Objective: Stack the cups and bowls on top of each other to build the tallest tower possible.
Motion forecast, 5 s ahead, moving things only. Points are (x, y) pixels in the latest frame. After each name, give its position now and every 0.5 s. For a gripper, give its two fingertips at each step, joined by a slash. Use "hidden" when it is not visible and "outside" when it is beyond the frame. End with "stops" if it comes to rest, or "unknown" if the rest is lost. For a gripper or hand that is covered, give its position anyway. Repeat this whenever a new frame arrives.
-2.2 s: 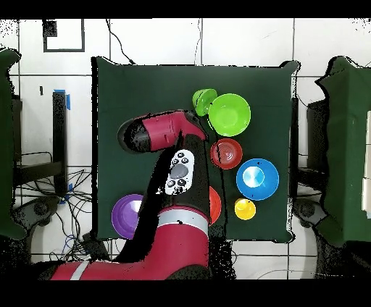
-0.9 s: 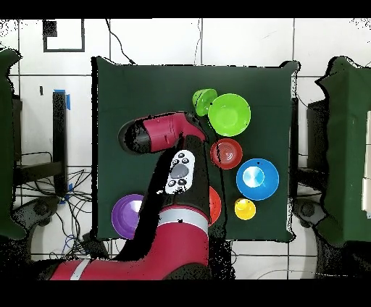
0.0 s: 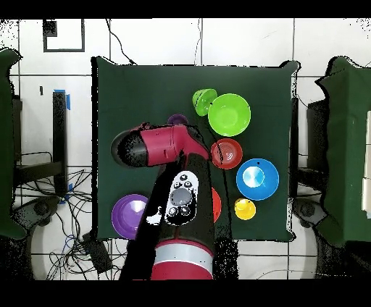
gripper: (162, 126)/(174, 130) (161, 142)/(173, 146) (154, 156)/(165, 159) (146, 166)/(157, 168) (151, 181)/(161, 183) (162, 190)/(172, 192) (165, 191)/(176, 193) (164, 189)/(175, 191) (159, 189)/(170, 191) (159, 192)/(170, 194) (160, 193)/(170, 195)

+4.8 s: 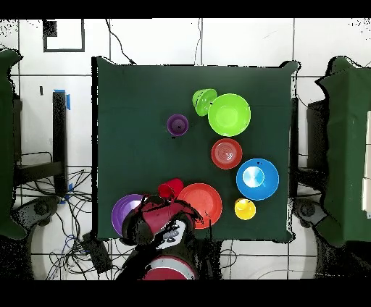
small red cup: (170, 189) (170, 189) (172, 187) (177, 183) (174, 186) stops
gripper: (160, 193)/(170, 195) (160, 192)/(170, 194) (161, 188)/(172, 190) (166, 185)/(177, 187) (165, 183)/(176, 186) (162, 184)/(173, 186) (155, 187)/(167, 189) (156, 190)/(167, 192) (157, 191)/(168, 193) (157, 191)/(168, 193) (160, 192)/(171, 194)

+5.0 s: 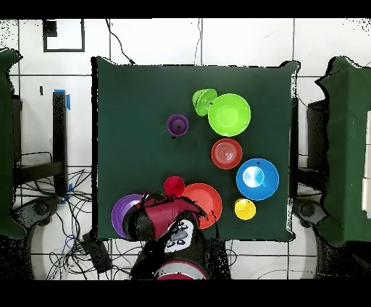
small red cup: (174, 186) (173, 188) (174, 189) (175, 189) (173, 186) (174, 182) (174, 173) (176, 167) hidden hidden hidden
gripper: (160, 192)/(171, 194) (163, 192)/(174, 194) (166, 193)/(176, 195) (166, 192)/(176, 194) (163, 190)/(174, 192) (165, 184)/(165, 184) (165, 173)/(165, 173) (167, 166)/(167, 166) (167, 163)/(167, 163) (160, 155)/(160, 155) (154, 136)/(154, 136)

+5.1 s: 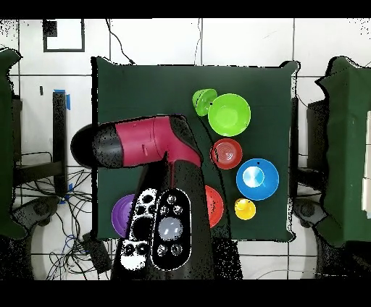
gripper: (154, 132)/(154, 132) (174, 113)/(174, 113) (196, 94)/(196, 94) (199, 90)/(199, 90) (196, 93)/(196, 93) (190, 95)/(190, 95) (184, 101)/(184, 101) (180, 107)/(180, 107) (178, 111)/(178, 111) (172, 112)/(172, 112) (166, 117)/(166, 117)

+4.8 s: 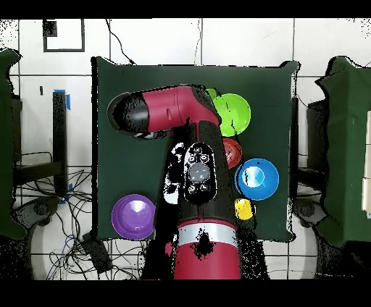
gripper: (168, 115)/(168, 115) (163, 118)/(163, 118) (163, 120)/(163, 120) (165, 120)/(165, 120) (166, 118)/(166, 118) (164, 115)/(168, 117) (163, 114)/(175, 117) (163, 112)/(175, 115) (163, 115)/(175, 118) (167, 128)/(179, 132) (180, 145)/(192, 150)

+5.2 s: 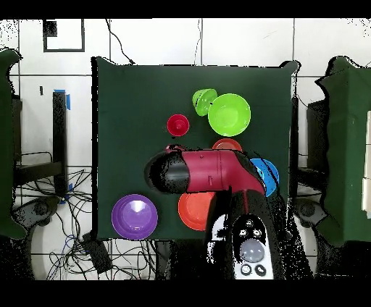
gripper: (186, 150)/(198, 155) (207, 172)/(218, 177) (220, 192)/(232, 196) (240, 204)/(252, 207) (239, 220)/(250, 221) (232, 228)/(243, 229) (232, 232)/(243, 233) (237, 236)/(247, 237) (239, 236)/(249, 237) (239, 233)/(249, 235) (238, 233)/(248, 234)

